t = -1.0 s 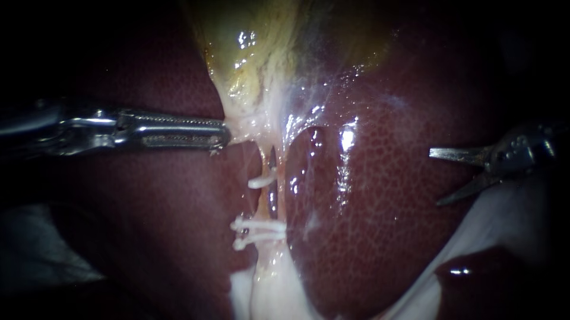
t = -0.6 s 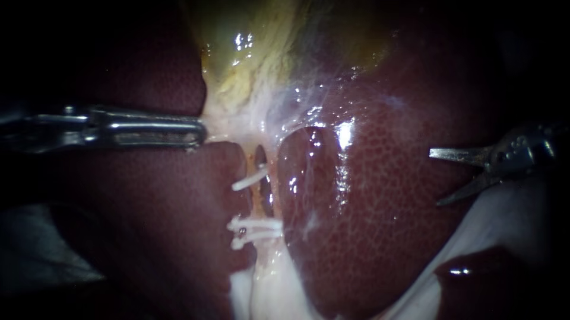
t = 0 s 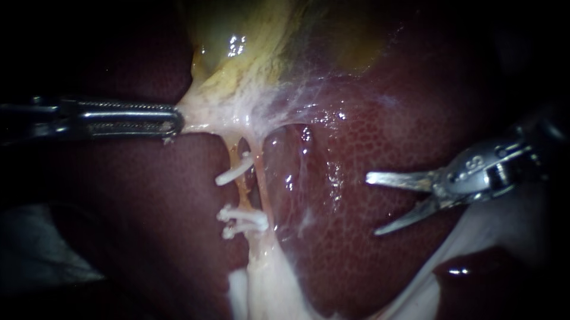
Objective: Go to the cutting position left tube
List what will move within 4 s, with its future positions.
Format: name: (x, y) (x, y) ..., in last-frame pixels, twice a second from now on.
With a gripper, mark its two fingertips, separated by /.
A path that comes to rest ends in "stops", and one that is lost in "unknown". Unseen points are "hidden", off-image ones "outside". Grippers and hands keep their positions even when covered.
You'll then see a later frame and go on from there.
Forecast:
tube with white clips: (244, 188) (245, 188) (246, 189) (246, 190) (245, 191) (243, 192) (236, 194) (233, 196) (233, 199)
left gripper: (183, 116)/(181, 128) (187, 118)/(185, 130) (189, 120)/(187, 132) (189, 123)/(188, 134) (191, 124)/(189, 135) (192, 125)/(191, 136) stops
right gripper: (367, 178)/(375, 234) (285, 188)/(282, 244) (257, 188)/(257, 236) (251, 184)/(246, 232) (248, 184)/(239, 229) (240, 190)/(228, 233) (197, 194)/(202, 236) (183, 186)/(185, 226) (175, 198)/(180, 239)

